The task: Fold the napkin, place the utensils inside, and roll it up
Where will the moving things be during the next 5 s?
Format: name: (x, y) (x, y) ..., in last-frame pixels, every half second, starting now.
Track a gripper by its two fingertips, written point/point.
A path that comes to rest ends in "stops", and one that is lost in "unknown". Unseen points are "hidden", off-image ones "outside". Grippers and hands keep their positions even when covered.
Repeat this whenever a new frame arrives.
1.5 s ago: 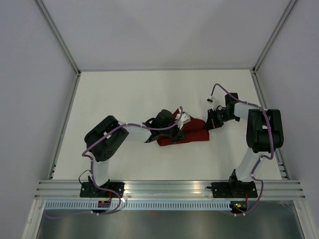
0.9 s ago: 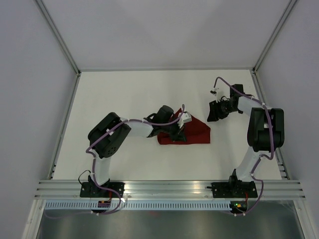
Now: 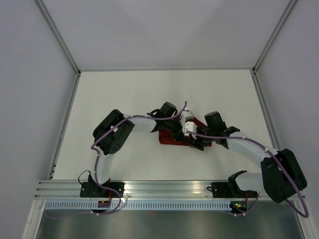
robot's left gripper: (187, 142)/(187, 143) (187, 142)/(187, 143) (183, 141)/(184, 143) (174, 131)/(176, 133) (157, 106)/(162, 108) (172, 120)/(176, 126) (185, 139)/(186, 147) (187, 140)/(188, 148) (187, 136)/(188, 143) (188, 140)/(188, 141) (188, 140)/(188, 140)
robot's right gripper: (190, 146)/(191, 136) (190, 147)/(190, 138) (190, 144)/(190, 142) (188, 143)/(188, 141) (189, 141)/(189, 139) (191, 140)/(191, 139) (192, 141)/(192, 140) (192, 141)/(192, 140) (192, 141)/(192, 140) (192, 141)/(192, 140) (194, 127)/(197, 120)

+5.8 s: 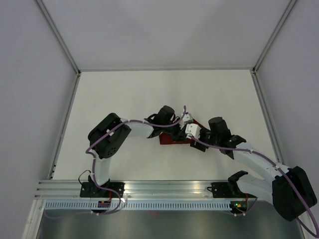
robot's left gripper: (188, 140)/(188, 140) (188, 141)/(188, 141) (187, 141)/(187, 141) (180, 133)/(184, 142) (162, 112)/(172, 120) (147, 105)/(160, 114) (173, 124)/(179, 139) (178, 133)/(181, 148) (179, 133)/(181, 140) (181, 137)/(181, 137) (181, 136)/(181, 136)
robot's right gripper: (192, 145)/(195, 134) (191, 146)/(192, 139) (190, 143)/(190, 141) (188, 144)/(188, 142) (186, 142)/(186, 140) (185, 139)/(185, 137) (185, 138)/(185, 137) (185, 138)/(185, 137) (185, 138)/(185, 137) (186, 138)/(186, 136) (191, 131)/(194, 124)

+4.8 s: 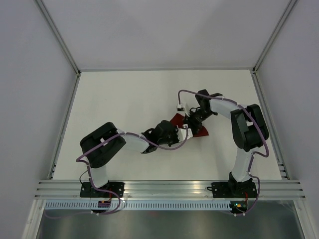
dark red napkin: (181, 129) (180, 132) (180, 137) (180, 141) (180, 141) (180, 141) (179, 141) (179, 141) (178, 140) stops
robot's left gripper: (181, 136)/(181, 136) (181, 138)/(181, 138) (182, 144)/(182, 144) (182, 148)/(182, 148) (182, 147)/(182, 148) (177, 142)/(180, 147) (158, 120)/(164, 124) (139, 93)/(154, 98) (142, 93)/(158, 102) (162, 121)/(173, 135) (172, 133)/(178, 148)
robot's right gripper: (186, 137)/(188, 132) (196, 129)/(200, 122) (191, 146)/(193, 135) (187, 151)/(188, 140) (187, 148)/(187, 144) (187, 148)/(187, 145) (186, 148)/(186, 144) (184, 147)/(184, 144) (183, 144)/(183, 141) stops

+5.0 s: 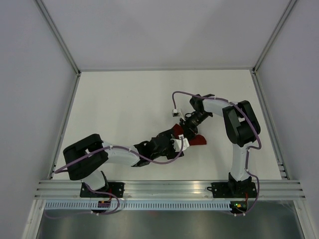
robot's left gripper: (173, 134)/(179, 148) (179, 137)/(182, 148) (180, 141)/(181, 142) (180, 139)/(180, 139) (183, 137)/(183, 137) (183, 137)/(183, 137) (183, 137)/(183, 137) (183, 137)/(183, 138) (181, 140)/(182, 140) (177, 137)/(179, 140) (160, 119)/(166, 122)
robot's right gripper: (183, 142)/(184, 140) (184, 142)/(184, 140) (184, 142)/(184, 140) (189, 134)/(192, 126) (193, 137)/(197, 127) (189, 141)/(192, 131) (186, 144)/(188, 134) (187, 144)/(189, 133) (186, 143)/(188, 132) (186, 141)/(186, 138) (186, 139)/(186, 136)

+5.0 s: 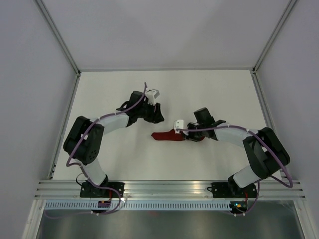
robot's left gripper: (158, 117)/(164, 120) (148, 109)/(156, 112) (171, 125)/(178, 135) (177, 128)/(181, 139) (174, 127)/(177, 136) (177, 134)/(177, 136) (177, 134)/(177, 136) (178, 135)/(179, 136) (179, 138)/(180, 140) (179, 138)/(180, 142) (172, 132)/(175, 137)
robot's right gripper: (186, 138)/(186, 135) (185, 136)/(185, 133) (185, 135)/(185, 133) (185, 135)/(185, 133) (185, 136)/(185, 134) (186, 139)/(186, 133) (203, 124)/(207, 117) (194, 141)/(197, 129) (189, 144)/(191, 132) (189, 139)/(190, 134) (188, 138)/(188, 135)

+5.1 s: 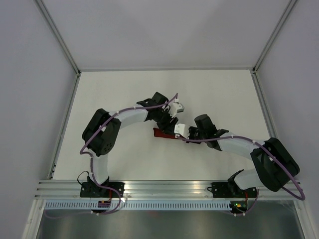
dark red napkin: (177, 135) (176, 133) (175, 129) (175, 128) (175, 128) (175, 128) (175, 129) (175, 132) (175, 135) (176, 135) (178, 134)
robot's left gripper: (170, 129)/(173, 134) (158, 109)/(165, 114) (149, 105)/(158, 110) (168, 114)/(174, 124) (174, 124)/(177, 135) (176, 124)/(178, 135) (178, 128)/(178, 131) (178, 131)/(178, 134) (177, 135)/(177, 138) (178, 136)/(179, 139) (182, 132)/(184, 134)
robot's right gripper: (188, 138)/(188, 134) (185, 136)/(186, 132) (185, 131)/(185, 129) (184, 131)/(184, 129) (184, 131)/(184, 129) (184, 130)/(184, 129) (184, 132)/(184, 128) (188, 125)/(192, 117) (198, 127)/(204, 117) (194, 138)/(198, 126) (196, 125)/(203, 117)

